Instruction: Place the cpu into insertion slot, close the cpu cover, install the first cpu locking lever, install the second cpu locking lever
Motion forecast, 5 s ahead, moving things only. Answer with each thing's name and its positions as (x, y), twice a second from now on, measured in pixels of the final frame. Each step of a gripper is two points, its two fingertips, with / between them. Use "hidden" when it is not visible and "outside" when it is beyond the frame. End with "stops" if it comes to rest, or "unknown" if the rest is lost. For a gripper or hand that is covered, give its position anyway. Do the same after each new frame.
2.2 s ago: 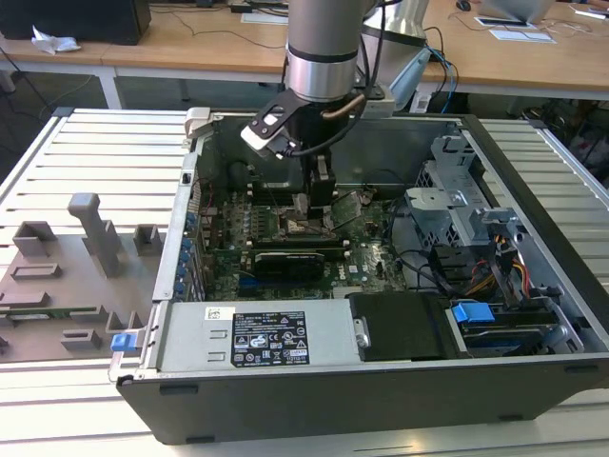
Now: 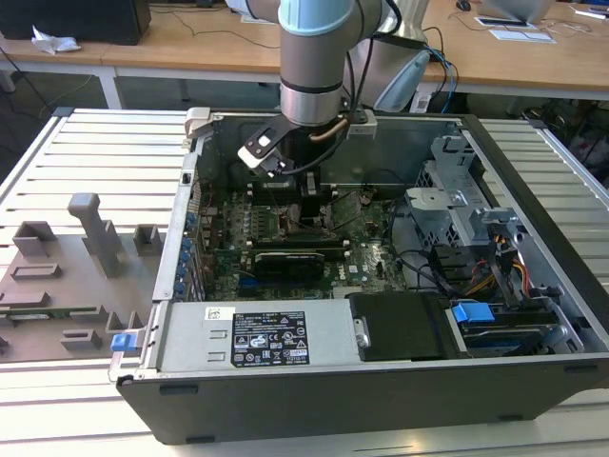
gripper: (306, 226)/(303, 207) (306, 227)/(303, 208) (305, 230)/(303, 211) (305, 231)/(303, 212) (306, 232)/(303, 213) (306, 232)/(303, 213) (306, 233)/(303, 212) (306, 232)/(303, 211) (306, 231)/(303, 209) (306, 219)/(305, 211) (306, 210)/(306, 209)

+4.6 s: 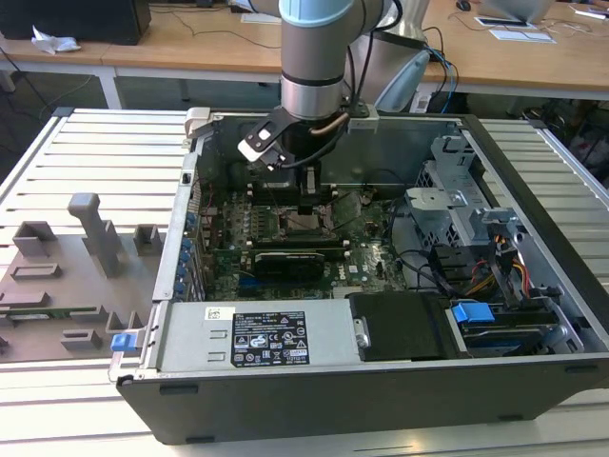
gripper: (306, 214)/(305, 211) (306, 209)/(306, 209) (306, 205)/(306, 205) (306, 203)/(306, 203) (307, 199)/(307, 199) (308, 191)/(307, 191) (308, 185)/(308, 185) (308, 183)/(308, 183) (308, 183)/(308, 183) (308, 183)/(308, 183) (316, 183)/(316, 183)

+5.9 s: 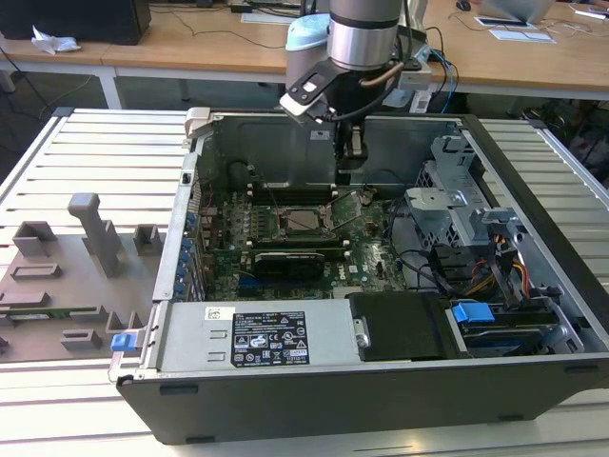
gripper: (341, 184)/(341, 183) (351, 184)/(351, 183) (360, 184)/(360, 183) (370, 184)/(370, 183) (378, 183)/(378, 183) (378, 185)/(378, 185) (378, 188)/(378, 188) (377, 190)/(377, 190) (377, 192)/(376, 192) stops

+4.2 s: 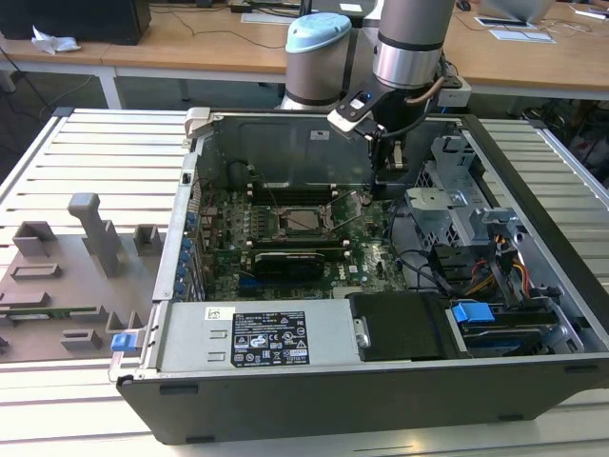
gripper: (376, 193)/(376, 193) (376, 195)/(376, 195) (375, 197)/(375, 196) (375, 199)/(375, 198) (374, 201)/(374, 200) (372, 203)/(372, 203) (369, 203)/(369, 203) (362, 203)/(362, 203) (358, 203)/(358, 203) (356, 203)/(356, 203) (351, 204)/(351, 203)

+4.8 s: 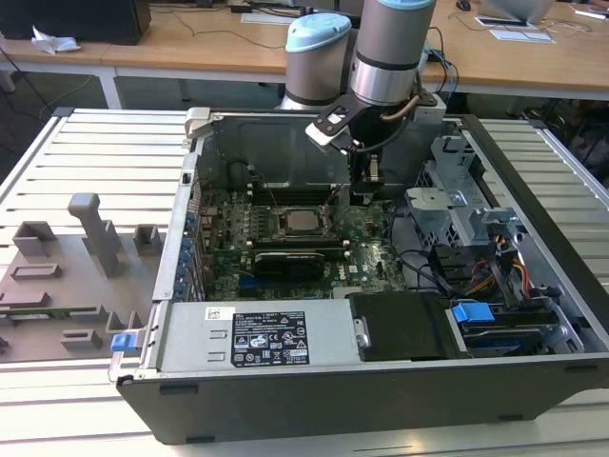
metal CPU socket cover: (336, 205) (332, 204) (329, 204) (327, 204) (317, 210) (303, 221) stops
gripper: (354, 203)/(354, 203) (348, 204)/(348, 203) (344, 204)/(344, 203) (340, 204)/(340, 203) (335, 204)/(335, 203) (332, 204)/(332, 203) (326, 204)/(326, 204) (321, 204)/(321, 204) (314, 204)/(314, 204) (310, 204)/(310, 204) (305, 204)/(305, 204)

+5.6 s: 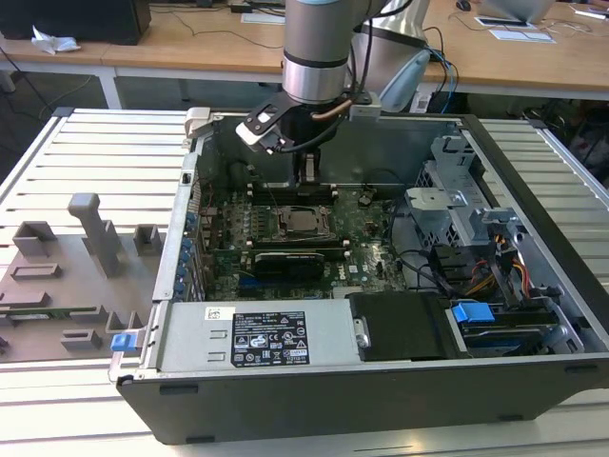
gripper: (302, 204)/(302, 204) (298, 204)/(298, 204) (295, 205)/(295, 205) (293, 208)/(293, 208) (290, 213)/(290, 213) (286, 217)/(286, 217) (284, 219)/(284, 219) (283, 220)/(283, 220) (289, 219)/(289, 219) stops

